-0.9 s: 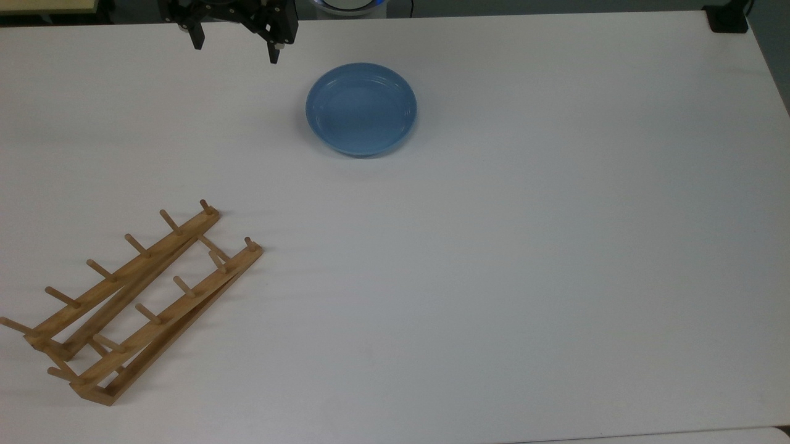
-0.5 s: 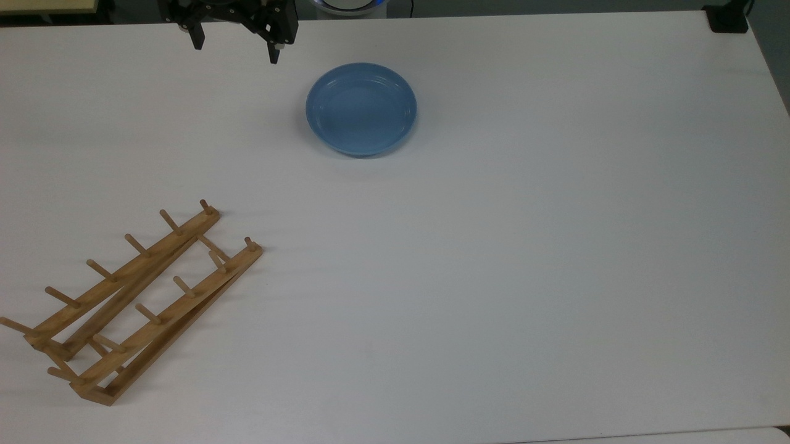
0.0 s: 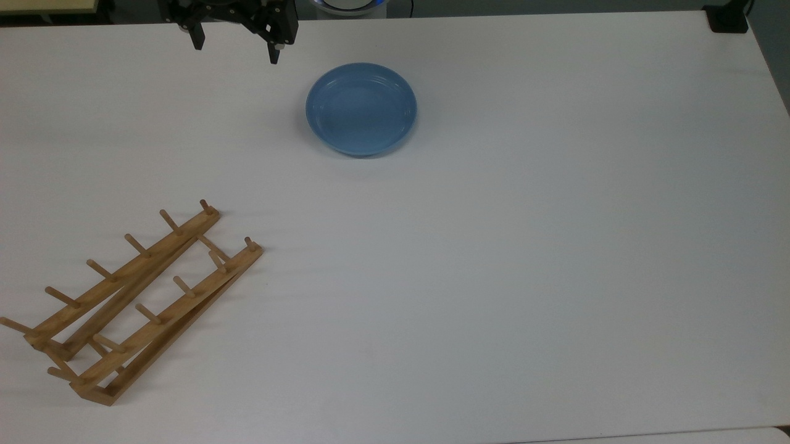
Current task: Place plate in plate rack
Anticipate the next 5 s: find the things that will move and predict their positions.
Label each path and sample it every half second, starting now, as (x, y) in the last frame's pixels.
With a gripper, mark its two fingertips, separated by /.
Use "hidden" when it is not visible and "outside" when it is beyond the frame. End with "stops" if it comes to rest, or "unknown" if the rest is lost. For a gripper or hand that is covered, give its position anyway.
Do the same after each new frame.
blue plate: (362, 110) (362, 110) (362, 110) (362, 110) (367, 111) (373, 129) (326, 149) (210, 168) (92, 197) (53, 220) (77, 245)
gripper: (203, 47)/(272, 59) (216, 62)/(284, 61) (285, 115)/(337, 92) (316, 152)/(345, 135) (330, 150)/(336, 147) (330, 153)/(333, 152) (269, 155)/(272, 154) (132, 152)/(135, 152) (5, 148)/(9, 149) outside (1, 197)/(5, 199)

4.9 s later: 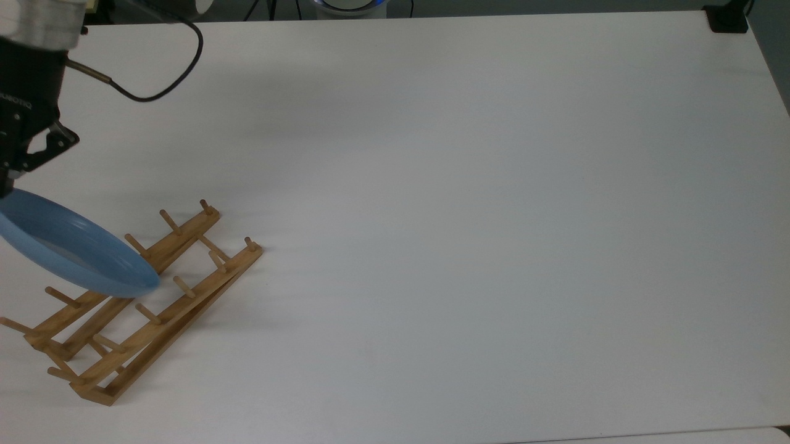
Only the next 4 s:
blue plate: (74, 243) (86, 253) (97, 260) (102, 258) (104, 252) stops
gripper: outside (15, 210)/(19, 211) (21, 219)/(25, 220) (24, 220)/(31, 222) outside/(59, 225) (19, 193)/(96, 222) (152, 160)/(218, 185) (223, 94)/(288, 113) (237, 66)/(301, 81)

